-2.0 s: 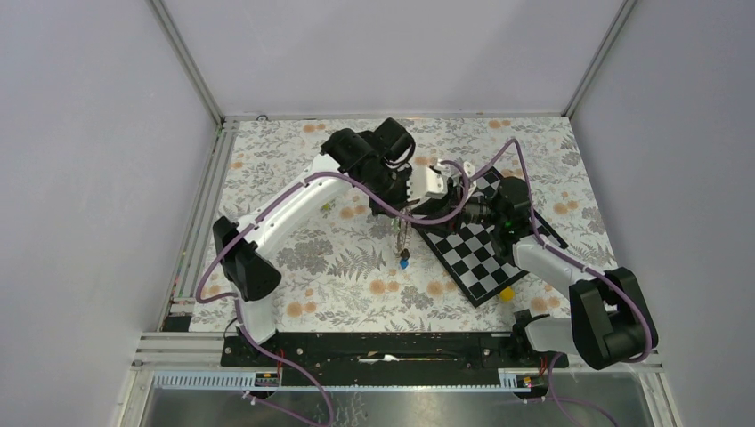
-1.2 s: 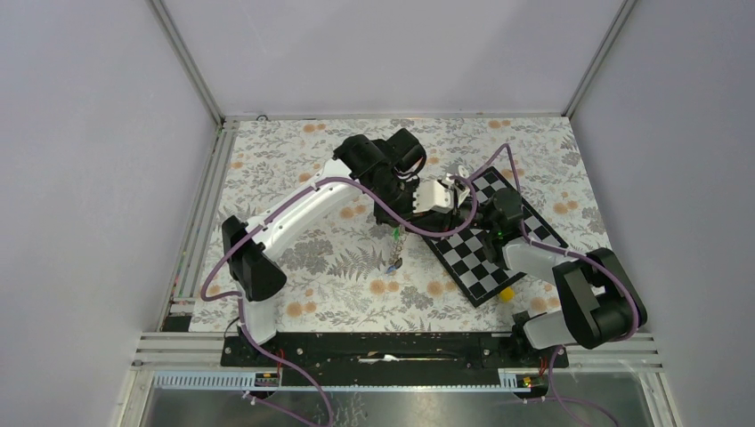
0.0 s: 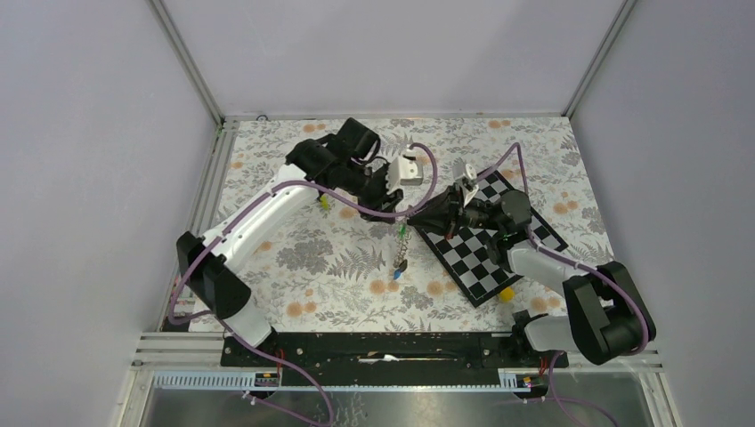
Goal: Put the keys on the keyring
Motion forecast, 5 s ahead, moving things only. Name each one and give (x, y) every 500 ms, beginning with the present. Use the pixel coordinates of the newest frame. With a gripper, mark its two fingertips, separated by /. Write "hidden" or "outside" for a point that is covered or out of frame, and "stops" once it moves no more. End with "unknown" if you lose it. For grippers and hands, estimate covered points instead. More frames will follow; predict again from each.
large metal keyring: (403, 239) (414, 224) (414, 219) (412, 219) (413, 221) (414, 223) (407, 226) (407, 231) (407, 236) stops
key with blue tag: (399, 271) (408, 261) (407, 256) (405, 256) (408, 257) (411, 257) (409, 252) (412, 261) stops
key with green tag: (401, 229) (410, 217) (411, 213) (411, 214) (411, 214) (412, 215) hidden hidden hidden hidden hidden
robot's left gripper: (395, 213)/(396, 222) (409, 207)/(409, 218) (409, 199)/(409, 210) (412, 198)/(411, 208) (414, 201)/(414, 205) (414, 203)/(414, 204) (403, 207)/(403, 208) (401, 212)/(401, 213) (402, 214)/(402, 214) stops
robot's right gripper: (407, 219)/(407, 219) (415, 205)/(415, 205) (417, 199)/(417, 199) (417, 199)/(417, 199) (417, 199)/(417, 199) (416, 199)/(416, 199) (415, 206)/(417, 195) (409, 214)/(410, 205) (406, 218)/(407, 212) stops

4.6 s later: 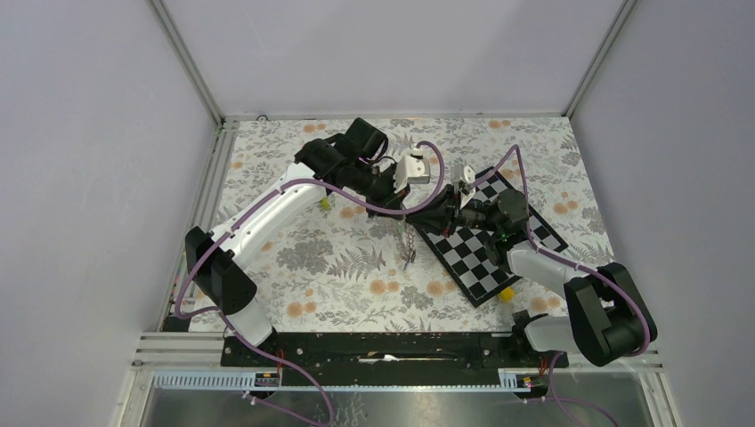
key with blue tag: (407, 262) (412, 268) (412, 271) (397, 263) (388, 260) (393, 265) (407, 267) (412, 269) (410, 272) (410, 270) (416, 268)

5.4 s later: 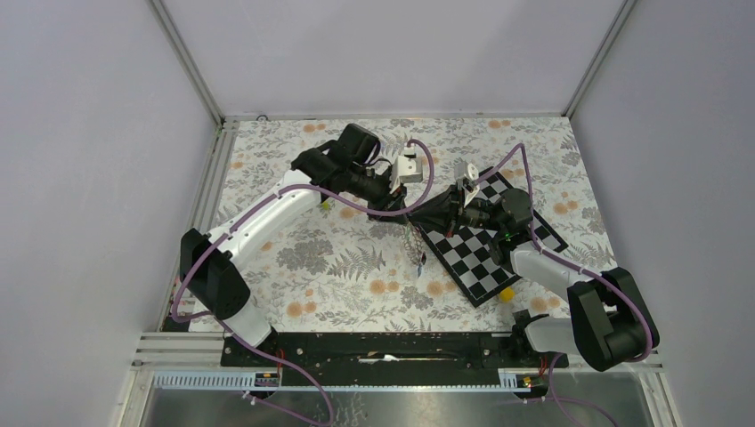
large metal keyring: (414, 237) (406, 240) (399, 243) (407, 241) (400, 242) (398, 243) (404, 231) stops
key with blue tag: (420, 267) (411, 269) (402, 271) (409, 267) (393, 269) (386, 271) (394, 262) (399, 260) (408, 266) (409, 266) (404, 262)
robot's left gripper: (408, 217)/(408, 222) (408, 220)/(408, 221) (398, 226)/(398, 226) (400, 225)/(400, 226) (400, 226)/(400, 226) (400, 226)/(400, 226) (392, 204)/(394, 216) (402, 201)/(403, 214) (407, 211)/(407, 216) stops

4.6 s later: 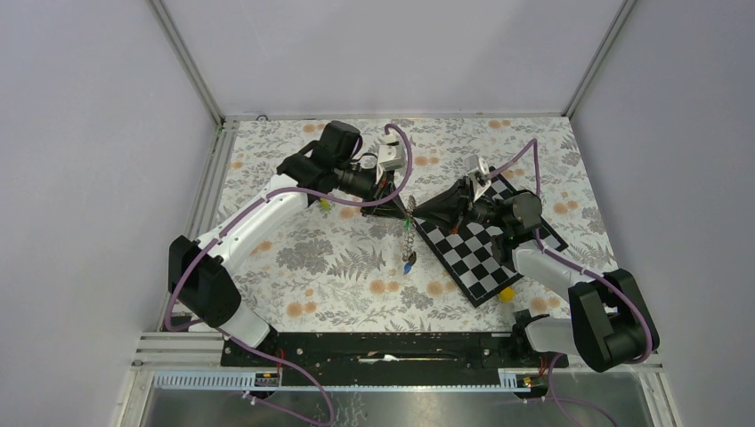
large metal keyring: (409, 228) (408, 226) (402, 242) (407, 244) (409, 243) (410, 240) stops
key with green tag: (408, 221) (406, 222) (399, 231) (400, 235) hidden hidden hidden (408, 225) stops
robot's left gripper: (408, 215)/(408, 217) (407, 217)/(407, 217) (402, 224)/(402, 225) (400, 225)/(400, 225) (399, 227)/(399, 227) (397, 216)/(398, 225) (401, 219)/(403, 232) (406, 218)/(408, 232) stops
robot's right gripper: (412, 211)/(412, 211) (412, 210)/(412, 210) (412, 215)/(413, 207) (407, 226)/(407, 217) (405, 224)/(405, 224) (407, 217)/(407, 217) stops

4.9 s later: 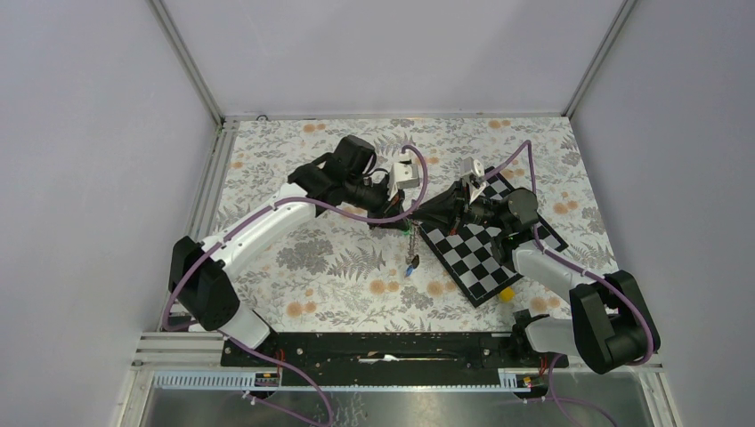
key with blue tag: (410, 269) (421, 264) (421, 264) (407, 268) (403, 266) (408, 267) (413, 269) (418, 268) (417, 268) (409, 268) (396, 261)
robot's left gripper: (409, 227)/(409, 229) (409, 227)/(409, 230) (404, 222)/(404, 232) (408, 213)/(408, 222) (409, 218)/(409, 219) (408, 217)/(408, 217) (402, 222)/(402, 223) (403, 223)/(403, 223) (404, 223)/(404, 224) (398, 209)/(400, 224) (399, 206)/(401, 220)

